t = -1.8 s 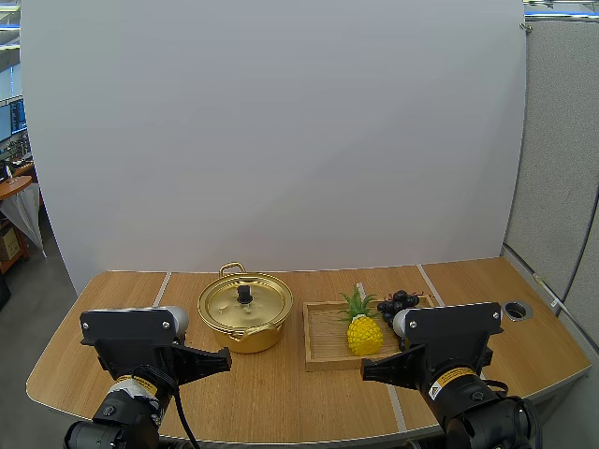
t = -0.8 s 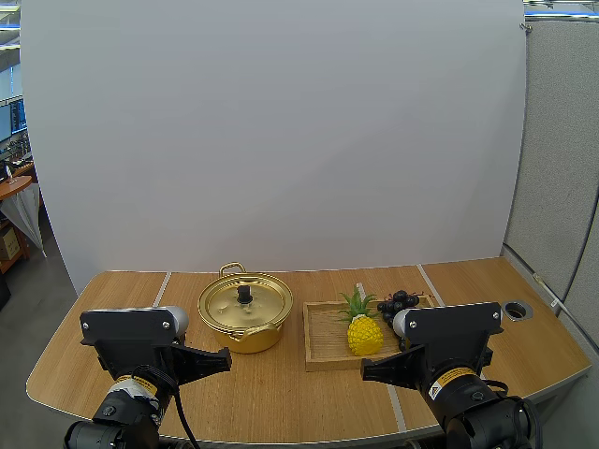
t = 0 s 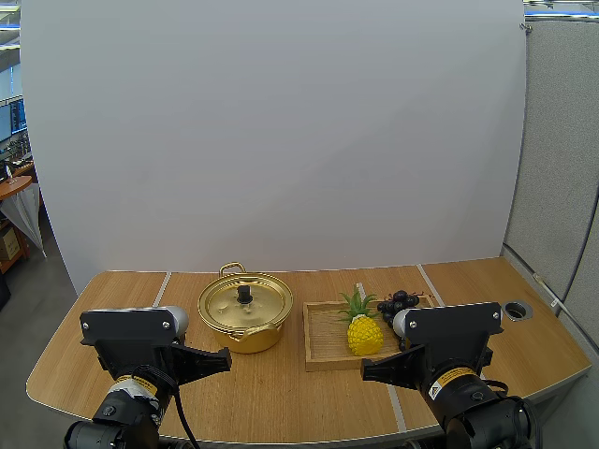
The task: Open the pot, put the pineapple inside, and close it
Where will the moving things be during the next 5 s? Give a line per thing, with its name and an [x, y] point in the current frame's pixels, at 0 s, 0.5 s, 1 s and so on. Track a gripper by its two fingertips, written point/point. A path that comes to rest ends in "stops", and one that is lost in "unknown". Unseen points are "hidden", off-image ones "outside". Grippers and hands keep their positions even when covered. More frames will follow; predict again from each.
robot's left gripper: [179, 328]/[179, 328] [179, 328]/[179, 328] [179, 328]/[179, 328] [152, 240]/[152, 240] [149, 232]/[149, 232] [169, 238]/[177, 238] [171, 267]/[218, 273] [216, 266]/[251, 282] [241, 268]/[269, 285] [240, 275]/[265, 292] [238, 283]/[261, 298]
robot's right gripper: [415, 344]/[415, 344] [415, 344]/[415, 344] [415, 343]/[415, 343] [432, 259]/[432, 259] [435, 259]/[435, 259] [416, 285]/[416, 285] [382, 271]/[436, 273] [378, 271]/[432, 274] stops

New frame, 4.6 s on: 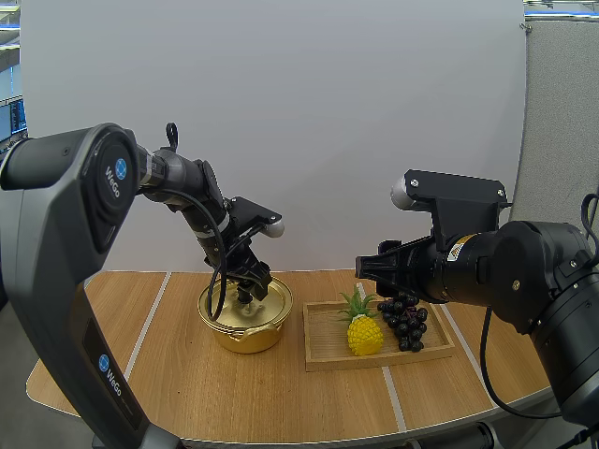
gold pot lid with black knob: [245, 301] [244, 301] [241, 285] [229, 191] [205, 41] [192, 2] stops
yellow toy pineapple: [362, 326] [362, 326] [362, 326] [362, 326] [362, 326] [362, 326] [362, 326] [362, 326] [363, 326] [363, 326] [352, 300]
robot's left gripper: [240, 277]/[266, 294] [239, 284]/[259, 297] [244, 283]/[254, 289] [234, 176]/[246, 184] [197, 8]/[214, 14] outside stops
robot's right gripper: [378, 270]/[432, 274] [377, 271]/[432, 274] [377, 270]/[432, 274] [377, 270]/[432, 274] [374, 269]/[428, 274] [357, 290]/[405, 291] [340, 295]/[383, 295] [344, 312]/[387, 311] [344, 333]/[384, 332] [345, 345]/[381, 344] [334, 321]/[368, 318]

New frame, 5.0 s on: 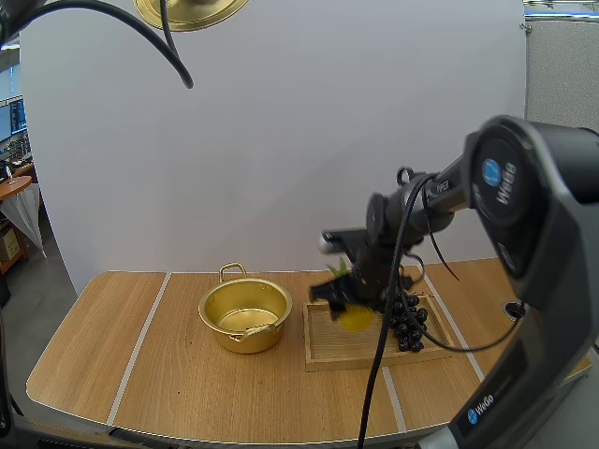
gold pot lid with black knob: [191, 1] [191, 1] [191, 1] [191, 1] [191, 1] [191, 1] [191, 1] [191, 1] [191, 1] [195, 5] [200, 75]
yellow toy pineapple: [352, 300] [271, 249] [248, 287] [249, 301] [249, 308] [248, 312] stops
robot's left gripper: outside outside outside outside outside outside outside outside outside outside [196, 33]/[213, 38]
robot's right gripper: [334, 321]/[368, 318] [255, 267]/[290, 260] [235, 306]/[268, 296] [237, 323]/[269, 313] [234, 322]/[271, 311] [232, 266]/[273, 255] [277, 267]/[327, 249] [340, 282]/[351, 277] [335, 284]/[335, 284] stops

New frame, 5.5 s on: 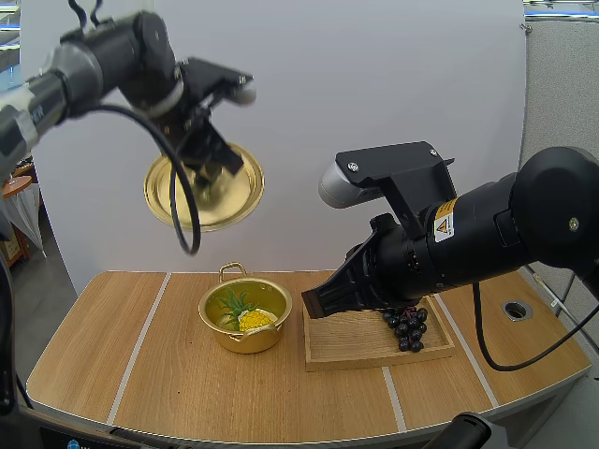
gold pot lid with black knob: [204, 187] [218, 246] [235, 280] [241, 288] [240, 287] [243, 295] [245, 300] stops
robot's left gripper: [207, 165]/[220, 172] [218, 237]/[228, 246] [239, 266]/[248, 275] [242, 268]/[250, 275] [241, 276]/[249, 282] [249, 281]/[256, 287] [247, 287]/[254, 293] [243, 290]/[263, 305] [233, 198]/[256, 221] [203, 97]/[239, 134] [197, 85]/[198, 85]
robot's right gripper: [336, 285]/[336, 285] [336, 285]/[336, 285] [336, 285]/[336, 285] [336, 285]/[336, 285] [336, 285]/[336, 285] [336, 285]/[336, 285] [336, 285]/[336, 285] [336, 285]/[336, 285] [336, 285]/[336, 285] [336, 285]/[336, 285] [346, 277]/[346, 277]

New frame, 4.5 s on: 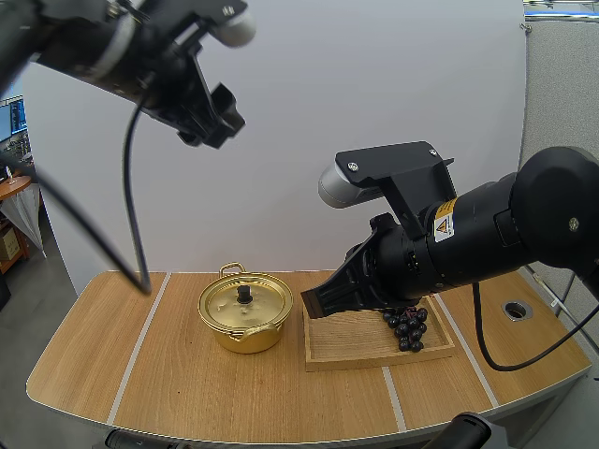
robot's left gripper: [203, 97]/[239, 134] [197, 85]/[198, 85] [192, 146]/[192, 146] [150, 153]/[151, 153] [152, 183]/[152, 183] [175, 254]/[175, 254] [177, 302]/[177, 302] [191, 332]/[191, 332] [185, 337]/[185, 337] [188, 339]/[188, 339] [192, 340]/[192, 340]
robot's right gripper: [336, 285]/[336, 285] [346, 277]/[346, 277] [388, 241]/[388, 241] [460, 168]/[460, 168] [454, 182]/[454, 182] [414, 283]/[414, 283] [405, 330]/[405, 330] [401, 347]/[401, 347] stops

